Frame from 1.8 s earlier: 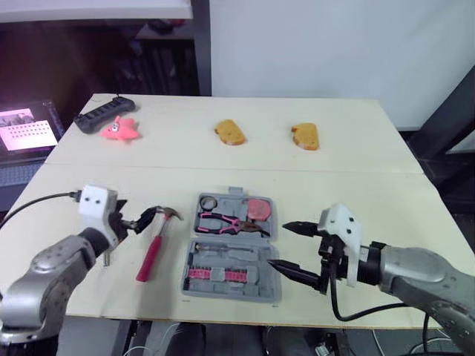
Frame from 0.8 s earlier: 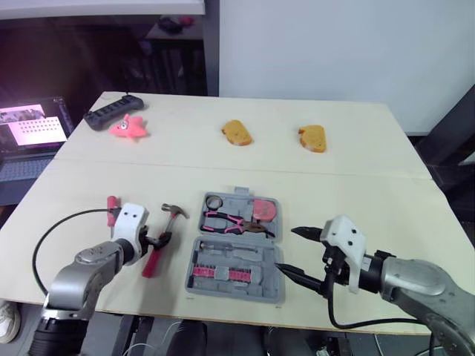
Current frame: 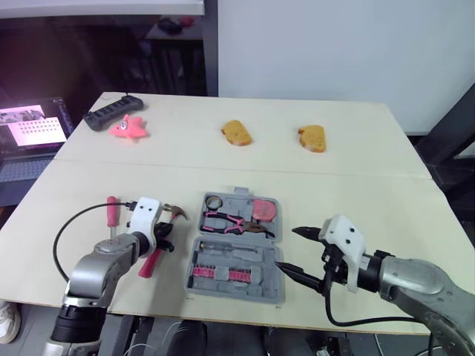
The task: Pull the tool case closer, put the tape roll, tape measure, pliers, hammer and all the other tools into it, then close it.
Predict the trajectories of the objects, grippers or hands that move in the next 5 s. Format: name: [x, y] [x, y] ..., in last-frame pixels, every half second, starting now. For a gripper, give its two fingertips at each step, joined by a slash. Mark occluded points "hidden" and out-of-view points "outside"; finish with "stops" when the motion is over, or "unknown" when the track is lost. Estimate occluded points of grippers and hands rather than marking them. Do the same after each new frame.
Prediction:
pink-handled hammer: [160, 240] [137, 226] [172, 240] [208, 252] [237, 257] [236, 257] [236, 260] stops
left gripper: [163, 224]/[173, 225] [146, 210]/[154, 212] [185, 228]/[190, 235] [223, 245]/[225, 254] [251, 253]/[251, 260] [249, 254]/[249, 260] [249, 257]/[249, 264] [249, 259]/[249, 268] [244, 253]/[245, 264] [238, 246]/[241, 256] [238, 250]/[239, 255]
right gripper: [292, 230]/[275, 263] [289, 231]/[272, 264] [294, 237]/[280, 274] [300, 240]/[288, 280] [307, 238]/[296, 277] [305, 239]/[294, 277] [303, 240]/[292, 277] [302, 241]/[290, 278] stops

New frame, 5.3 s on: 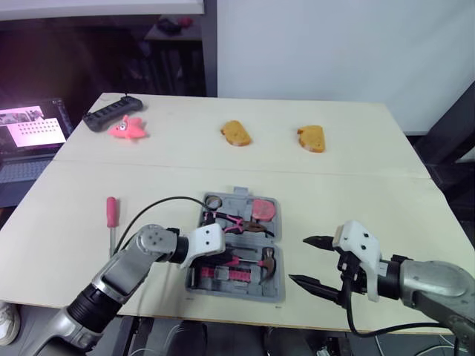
pink-handled screwdriver: [112, 223] [113, 225] [115, 226] [112, 225] [111, 225] [109, 226] [106, 228] [110, 226] [137, 236] [155, 245] [155, 246]
left gripper: [232, 255]/[233, 260] [231, 262]/[232, 266] [231, 263]/[232, 267] [150, 237]/[156, 248] [43, 244]/[64, 259] [35, 245]/[63, 254] [81, 225]/[109, 224] [101, 225]/[117, 223] [132, 235]/[143, 234] [150, 244]/[161, 243] [136, 236]/[157, 240]
right gripper: [303, 240]/[288, 276] [303, 242]/[288, 277] [302, 241]/[287, 275] [336, 235]/[320, 265] [381, 242]/[363, 268] [370, 239]/[353, 266] [326, 225]/[312, 255] [315, 216]/[301, 248] [315, 220]/[301, 251] stops

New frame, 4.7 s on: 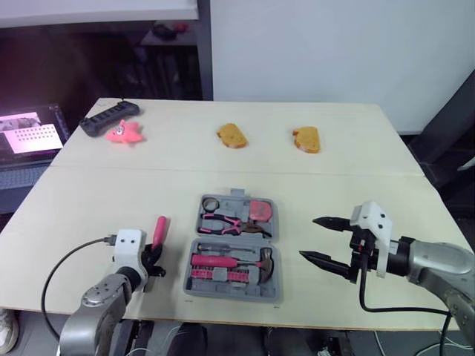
pink-handled screwdriver: [156, 247] [155, 246] [155, 246] [154, 246] [152, 242] [150, 236] [151, 234] [159, 247] stops
left gripper: [150, 245]/[162, 245] [126, 230]/[153, 237] [130, 229]/[155, 232] [139, 231]/[159, 228] [145, 231]/[159, 229] [148, 228]/[156, 233] [152, 229]/[156, 237] [158, 239]/[167, 242] [155, 242]/[166, 244] [154, 242]/[174, 245] [140, 230]/[166, 231]
right gripper: [312, 220]/[298, 251] [314, 222]/[300, 252] [306, 223]/[292, 255] [296, 224]/[282, 259] [291, 224]/[278, 260] [290, 224]/[277, 259] [290, 223]/[276, 258] [291, 221]/[277, 256] stops

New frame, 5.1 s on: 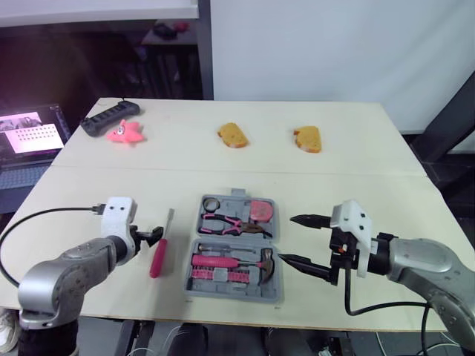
pink-handled screwdriver: [160, 249] [160, 249] [163, 248] [167, 248] [152, 231] [168, 241] [198, 266] [215, 280] [219, 285] [223, 288] [225, 286]
left gripper: [137, 227]/[163, 228] [142, 242]/[165, 240] [153, 239]/[176, 239] [163, 239]/[177, 239] [156, 225]/[164, 227] [176, 234]/[180, 243] [204, 260]/[206, 270] [220, 276]/[221, 285] [226, 282]/[227, 291] [227, 285]/[228, 294] [221, 283]/[222, 290]
right gripper: [289, 219]/[278, 254] [290, 218]/[278, 254] [290, 216]/[278, 253] [290, 215]/[278, 252] [293, 215]/[281, 250] [299, 214]/[287, 250] [301, 216]/[288, 251] [295, 221]/[284, 258] [292, 225]/[284, 263] stops

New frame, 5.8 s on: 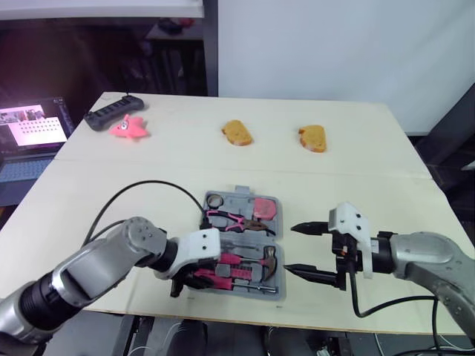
pink-handled hammer: [236, 260] [236, 260] [236, 260] [236, 260] [236, 260] [237, 260] [233, 274] [229, 285] stops
pink-handled screwdriver: [229, 283] [228, 284] [227, 284] [227, 284] [227, 284] [228, 284] [225, 300] [221, 314] stops
grey tool case: [237, 246] [237, 246] [237, 246] [237, 246] [237, 246] [238, 246] [235, 258] [231, 269] stops
left gripper: [212, 280]/[214, 285] [218, 278]/[219, 283] [223, 276]/[224, 280] [208, 257]/[209, 261] [179, 228]/[180, 231] [197, 230]/[198, 233] [198, 245]/[200, 247] [194, 255]/[195, 258] [193, 257]/[194, 259] [192, 257]/[194, 259] [179, 263]/[181, 266]
right gripper: [290, 228]/[283, 266] [291, 230]/[283, 267] [292, 232]/[284, 268] [294, 228]/[285, 257] [296, 222]/[286, 239] [283, 232]/[277, 240] [274, 249]/[270, 251] [270, 258]/[267, 261] [270, 260]/[267, 262] [270, 260]/[267, 262] [280, 247]/[279, 249]

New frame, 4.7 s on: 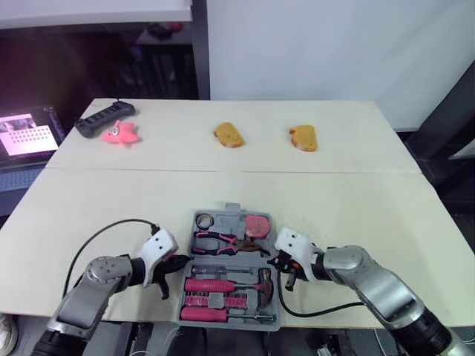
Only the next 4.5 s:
grey tool case: [231, 270] [232, 269] [232, 269] [232, 269] [230, 270] [226, 269] [226, 269] [225, 269] [223, 268] [221, 266]
left gripper: [192, 257]/[194, 260] [171, 268]/[172, 271] [193, 294]/[194, 297] [201, 289]/[202, 292] [200, 290]/[201, 294] [200, 291]/[201, 295] stops
right gripper: [270, 260]/[267, 262] [287, 239]/[286, 241] [282, 240]/[281, 243] [285, 230]/[278, 240] [260, 232]/[266, 237] [249, 223]/[259, 231] [247, 224]/[257, 231] [245, 225]/[255, 232] [246, 218]/[256, 227] [248, 214]/[256, 222]

